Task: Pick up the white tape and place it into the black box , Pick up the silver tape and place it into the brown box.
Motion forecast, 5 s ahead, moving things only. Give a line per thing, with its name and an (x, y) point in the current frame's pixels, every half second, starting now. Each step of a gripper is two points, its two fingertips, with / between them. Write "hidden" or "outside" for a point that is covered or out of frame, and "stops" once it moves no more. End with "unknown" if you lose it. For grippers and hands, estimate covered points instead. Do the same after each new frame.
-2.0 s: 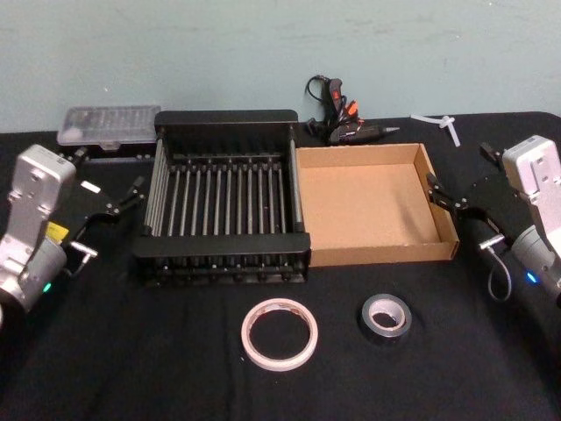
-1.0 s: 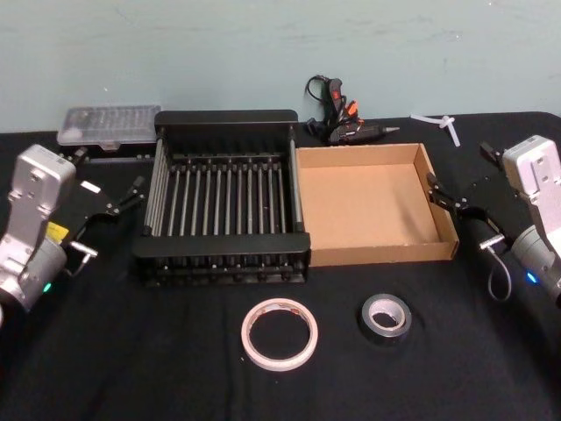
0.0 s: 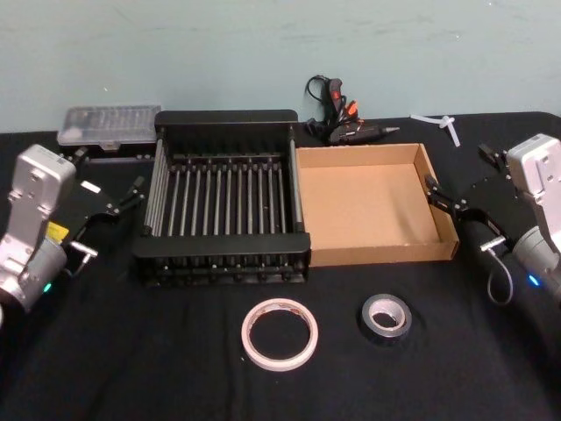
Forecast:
silver tape roll: (386, 318) (386, 318) (386, 318) (386, 318) (386, 318) (386, 318) (386, 318) (386, 318) (386, 318) (388, 316) (393, 309)
robot's right gripper: (429, 171)/(480, 145) (429, 175)/(480, 151) (420, 192)/(471, 170) (407, 227)/(457, 207) (397, 259)/(445, 241) (391, 286)/(437, 265) (388, 297)/(433, 275) (383, 300)/(428, 278) (383, 301)/(427, 279) (390, 297)/(420, 282) (402, 292)/(411, 287)

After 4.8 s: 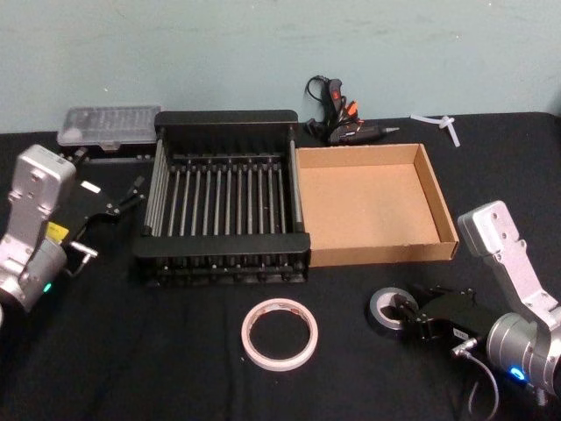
silver tape roll: (393, 311) (394, 305) (397, 288) (404, 236) (395, 209) (386, 189) (381, 199) (382, 202) (383, 208) stops
robot's right gripper: (398, 293)/(414, 285) (403, 291)/(411, 287) (406, 267)/(414, 263) (414, 214)/(422, 209) (410, 175)/(418, 172) (393, 170)/(401, 167) (390, 181)/(398, 178) (388, 181)/(400, 175) (377, 185)/(410, 170) (372, 186)/(416, 167) (376, 174)/(422, 155)

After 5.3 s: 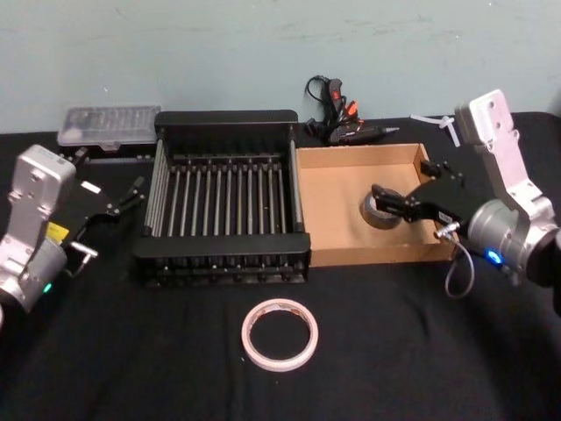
robot's right gripper: (376, 182)/(421, 162) (363, 232)/(408, 208) (336, 273)/(379, 246) (307, 292)/(348, 262) (283, 307)/(322, 273) (276, 324)/(315, 288) (275, 331)/(313, 295) stops

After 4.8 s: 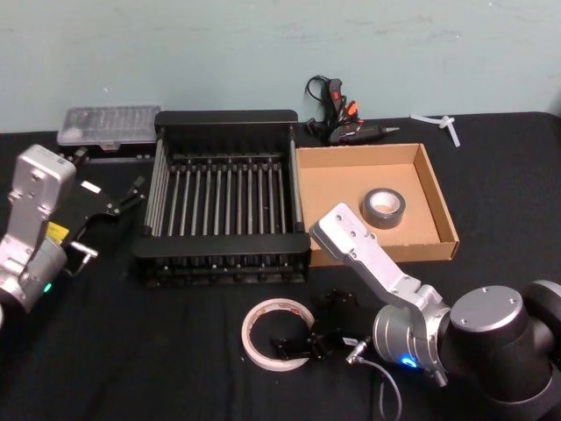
white tape roll: (280, 334) (279, 335) (278, 335) (280, 346) (280, 347) (278, 336) (274, 314) (273, 286) (277, 238) (275, 199) (267, 180)
robot's right gripper: (274, 333)/(312, 297) (274, 333)/(312, 297) (280, 327)/(306, 302) (290, 319)/(299, 311) (293, 317)/(298, 312) (291, 302)/(296, 297) (285, 291)/(289, 287) (286, 252)/(290, 248) (294, 200)/(299, 196) (294, 169)/(299, 165) (285, 151)/(290, 147)

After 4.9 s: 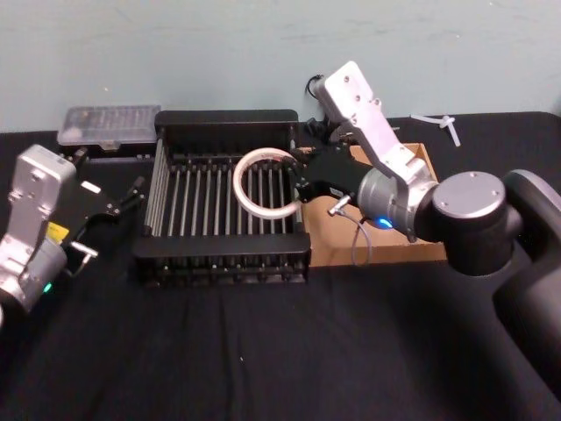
white tape roll: (269, 183) (258, 165) (245, 165) (242, 175) (256, 182) (259, 188) stops
robot's right gripper: (286, 154)/(291, 150) (275, 136)/(280, 132) (263, 136)/(267, 132) (258, 146)/(263, 141) (255, 148)/(265, 140) (245, 156)/(273, 131) (241, 158)/(280, 124) (287, 129)/(332, 98) (363, 141)/(413, 116) (386, 169)/(436, 148) (387, 173)/(437, 153)

